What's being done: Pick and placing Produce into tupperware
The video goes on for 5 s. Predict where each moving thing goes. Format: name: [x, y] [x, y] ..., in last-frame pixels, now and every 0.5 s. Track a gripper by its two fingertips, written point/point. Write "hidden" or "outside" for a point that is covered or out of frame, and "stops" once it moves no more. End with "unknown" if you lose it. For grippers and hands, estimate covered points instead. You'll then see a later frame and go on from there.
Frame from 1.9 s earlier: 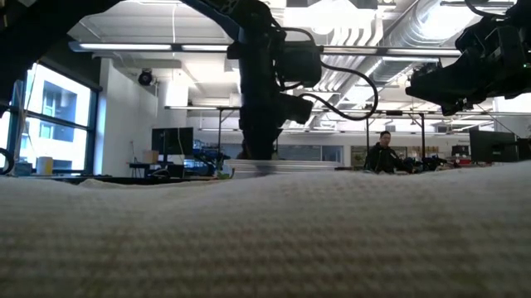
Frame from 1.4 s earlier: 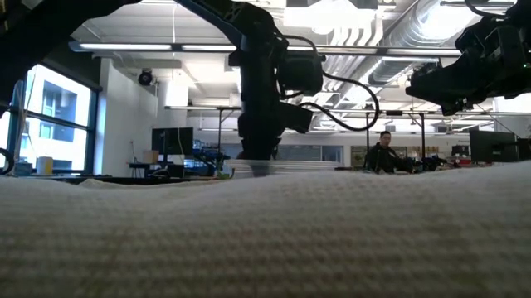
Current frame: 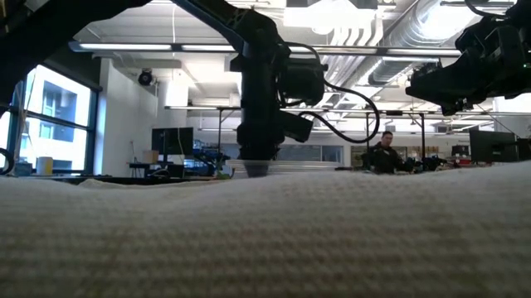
robot's left gripper: [257, 193]/[257, 195] [252, 192]/[253, 193] [257, 185]/[258, 187] [245, 178]/[245, 179] [256, 122]/[259, 118] [241, 48]/[243, 32] [131, 61]/[117, 50] [41, 64]/[29, 50] outside outside outside

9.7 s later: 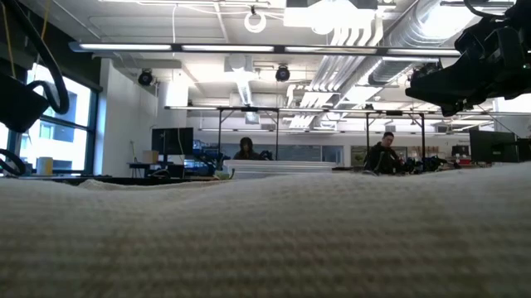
dark produce: hidden hidden hidden hidden hidden hidden hidden hidden hidden [179, 17] [237, 55]
robot's left gripper: outside outside outside outside outside outside outside outside outside [225, 30]/[229, 19] [261, 72]/[262, 67]

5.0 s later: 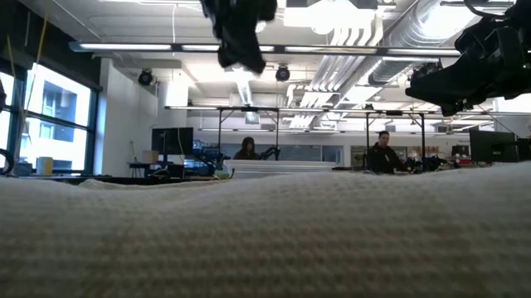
dark produce: [237, 55] [244, 122] [248, 162] hidden hidden hidden hidden hidden hidden hidden hidden
robot's left gripper: [261, 72]/[262, 67] [253, 155]/[253, 154] [252, 176]/[253, 175] [251, 184]/[252, 184] [247, 184]/[249, 183] [252, 184]/[253, 183] [248, 184]/[250, 184] [254, 147]/[256, 144] [227, 74]/[229, 65] [157, 35]/[148, 26] [172, 152]/[165, 153]

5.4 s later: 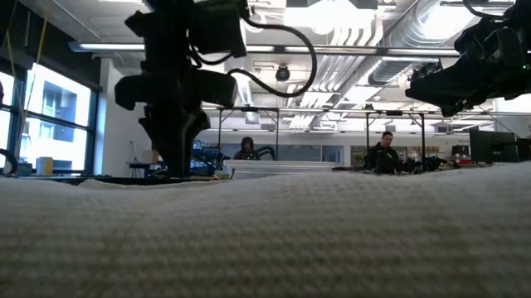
robot's left gripper: [186, 174]/[181, 174] [200, 172]/[194, 171] [194, 195]/[187, 194] [204, 194]/[195, 194] [207, 201]/[196, 199] [214, 199]/[210, 196] [224, 198]/[231, 191] [220, 209]/[224, 207] [221, 206]/[225, 208] [230, 195]/[235, 200] [223, 200]/[229, 202]

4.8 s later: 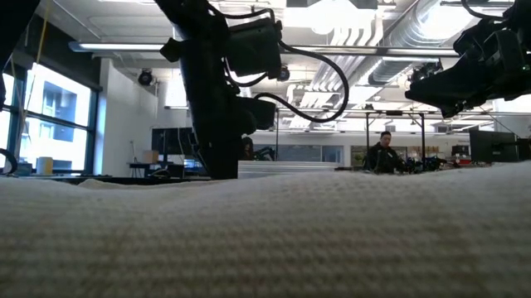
red produce with green stem: hidden hidden hidden [215, 176] [232, 146] [274, 82] [283, 124] hidden hidden hidden hidden
robot's left gripper: [224, 200]/[228, 202] [223, 201]/[229, 202] [223, 201]/[230, 201] [215, 190]/[220, 188] [225, 158]/[230, 153] [288, 70]/[295, 62] [282, 127]/[288, 124] [286, 175]/[290, 174] [287, 184]/[292, 184] [284, 186]/[289, 187] [279, 181]/[285, 181]

